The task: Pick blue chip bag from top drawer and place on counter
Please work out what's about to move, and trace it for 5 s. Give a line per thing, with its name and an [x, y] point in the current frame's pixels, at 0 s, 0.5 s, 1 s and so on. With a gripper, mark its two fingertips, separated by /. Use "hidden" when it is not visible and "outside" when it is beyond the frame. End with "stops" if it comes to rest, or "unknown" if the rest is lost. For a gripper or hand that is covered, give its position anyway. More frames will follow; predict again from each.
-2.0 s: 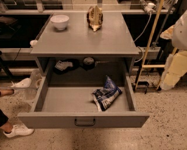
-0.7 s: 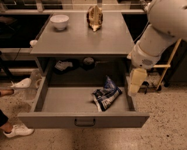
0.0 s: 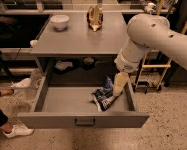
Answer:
blue chip bag: [107, 94] [107, 94] [107, 94] [108, 95] [109, 95] [109, 95] [107, 96] [106, 96] [106, 97] [106, 95] [109, 90]
robot gripper: [116, 94]/[115, 63] [110, 97]/[109, 70] [104, 99]/[103, 75] [103, 99]/[105, 77] [111, 96]/[115, 75] [108, 99]/[112, 78] [107, 104]/[110, 82] [106, 103]/[109, 84] [105, 101]/[108, 87] [105, 98]/[108, 88] [107, 93]/[110, 84]

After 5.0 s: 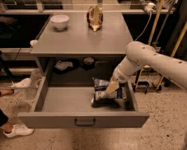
blue chip bag: [109, 90] [109, 73] [110, 56] [104, 53] [99, 50] [105, 41] [112, 32] [115, 26] [115, 30] [115, 35] [115, 36]
robot gripper: [107, 93]/[110, 84] [107, 76]/[110, 67] [108, 59]/[110, 49] [102, 55]/[104, 46] [96, 51]/[98, 42] [103, 42]/[106, 34] [109, 33]/[114, 26] [112, 28]/[117, 21] [112, 32]/[118, 25] [113, 36]/[118, 30] [111, 38]/[120, 31]

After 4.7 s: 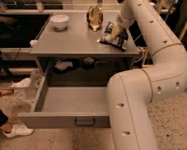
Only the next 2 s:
robot gripper: [113, 38]/[119, 31] [111, 39]/[121, 31] [108, 40]/[124, 31] [109, 37]/[128, 27] [116, 28]/[136, 18]

